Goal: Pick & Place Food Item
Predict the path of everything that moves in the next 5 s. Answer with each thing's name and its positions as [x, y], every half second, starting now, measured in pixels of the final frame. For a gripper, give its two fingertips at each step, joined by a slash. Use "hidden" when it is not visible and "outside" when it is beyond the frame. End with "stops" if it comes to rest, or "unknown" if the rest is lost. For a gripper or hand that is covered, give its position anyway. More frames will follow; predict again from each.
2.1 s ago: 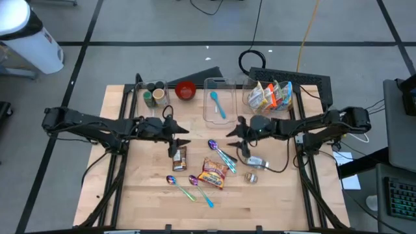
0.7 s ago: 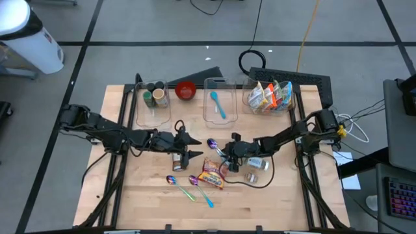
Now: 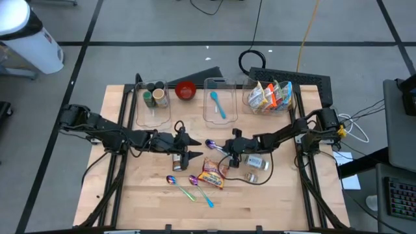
silver spoon with blue patterned handle: [223, 151] [224, 147] [225, 146] [227, 143] [228, 141] [228, 143] [228, 143] [228, 143] [227, 142] [229, 132] [231, 124]
dark metal spoon: [223, 150] [224, 145] [225, 145] [226, 142] [227, 138] stops
robot's left gripper: [201, 144]/[203, 153] [201, 143]/[203, 152] [201, 143]/[202, 152] [201, 144]/[202, 153] [201, 143]/[203, 152] [201, 140]/[203, 149] [201, 140]/[203, 149] [201, 140]/[202, 150] [201, 140]/[202, 150] [201, 139]/[203, 149] [200, 133]/[202, 143]
robot's right gripper: [225, 148]/[226, 147] [226, 146]/[226, 142] [228, 145]/[228, 144] [225, 142]/[225, 142] [225, 135]/[225, 135] [227, 135]/[227, 135] [224, 144]/[225, 137] [223, 148]/[224, 142] [223, 145]/[223, 145] [226, 134]/[226, 134] [234, 122]/[234, 121]

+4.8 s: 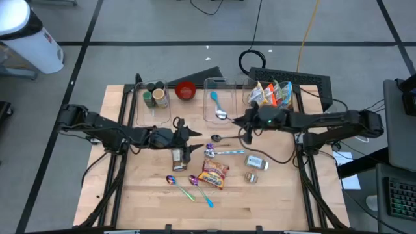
silver spoon with blue patterned handle: [234, 122] [228, 127] [217, 126] [208, 107] [211, 90] hidden hidden hidden hidden [218, 104] [219, 105]
robot's left gripper: [202, 135]/[204, 145] [189, 124]/[192, 134] [184, 115]/[188, 125] [187, 108]/[191, 117] [184, 108]/[189, 116] [183, 110]/[187, 119] [184, 119]/[187, 128] stops
robot's right gripper: [232, 122]/[233, 121] [231, 128]/[231, 128] [212, 127]/[213, 127] [207, 105]/[207, 105] [217, 83]/[217, 83] [209, 85]/[210, 85] [211, 95]/[211, 95] [216, 99]/[216, 99] [217, 101]/[218, 101] stops

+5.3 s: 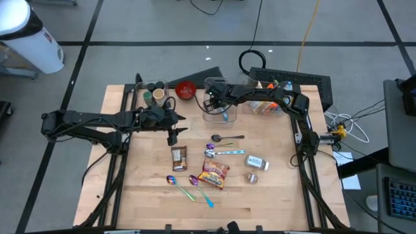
silver spoon with blue patterned handle: [224, 153] [224, 153] [224, 153] [224, 153] [224, 153] [224, 152] [224, 152] [223, 147] [221, 139] [220, 131] [220, 130]
robot's left gripper: [186, 119]/[188, 128] [185, 117]/[187, 126] [188, 119]/[189, 129] [199, 130]/[200, 139] [206, 137]/[206, 146] [205, 139]/[207, 149] [209, 144]/[211, 153] [211, 141]/[212, 151] [201, 124]/[204, 136] [200, 122]/[203, 134] [208, 123]/[210, 134]
robot's right gripper: [214, 102]/[218, 101] [208, 97]/[211, 94] [214, 126]/[216, 122] [221, 145]/[222, 138] [230, 156]/[229, 149] [231, 157]/[230, 151] [230, 155]/[230, 153] [228, 148]/[228, 147] [228, 140]/[228, 139] [222, 132]/[222, 131] [221, 129]/[221, 128]

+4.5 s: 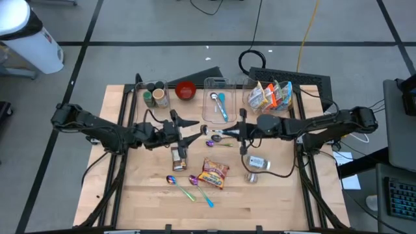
silver spoon with blue patterned handle: [220, 131] [220, 130] [220, 129] [220, 128] [219, 128] [219, 121] [216, 100] [211, 84] [215, 89] [219, 97] [220, 101]
robot's left gripper: [200, 122]/[203, 134] [208, 123]/[210, 134] [223, 125]/[224, 136] [223, 125]/[225, 134] [223, 126]/[223, 128] [222, 123]/[223, 125] [220, 98]/[221, 99] [212, 77]/[213, 77] [222, 80]/[223, 80] [226, 94]/[227, 93] [221, 99]/[222, 99]
robot's right gripper: [222, 132]/[222, 131] [221, 129]/[221, 128] [221, 129]/[221, 128] [221, 129]/[221, 127] [221, 129]/[221, 127] [222, 131]/[222, 124] [235, 122]/[238, 110] [243, 136]/[244, 125] [246, 154]/[246, 142] [250, 165]/[248, 154] [253, 168]/[251, 157]

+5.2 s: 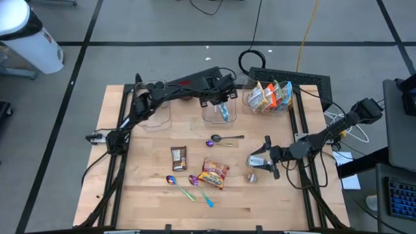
robot's left gripper: [221, 100]/[222, 100] [220, 104]/[221, 103] [219, 104]/[220, 104] [219, 103]/[222, 102] [220, 101]/[225, 100] [238, 102]/[242, 106] [244, 155]/[245, 162] [238, 159]/[239, 165] [217, 145]/[217, 151] [189, 141]/[189, 146] [190, 120]/[192, 125]
robot's right gripper: [253, 166]/[251, 155] [253, 165]/[251, 154] [253, 165]/[251, 154] [253, 165]/[251, 154] [253, 165]/[251, 154] [251, 160]/[250, 149] [251, 159]/[250, 148] [251, 159]/[250, 147] [250, 156]/[249, 145] [247, 143]/[249, 132] [247, 133]/[250, 123]

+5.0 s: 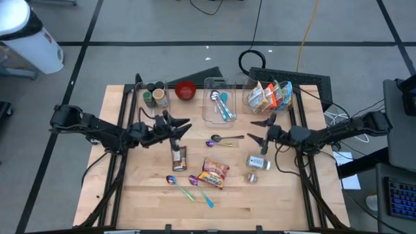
dark metal spoon: [227, 138] [227, 138] [227, 138] [227, 138] [227, 138] [227, 138] [227, 138] [226, 140] [223, 142] [214, 140] [205, 133]
robot's right gripper: [247, 133]/[250, 123] [247, 132]/[250, 122] [248, 132]/[250, 122] [241, 140]/[243, 130] [227, 144]/[228, 135] [226, 142]/[227, 134] [228, 141]/[228, 138] [227, 139]/[227, 139] [224, 143]/[224, 143] [213, 140]/[213, 140] [203, 130]/[203, 130]

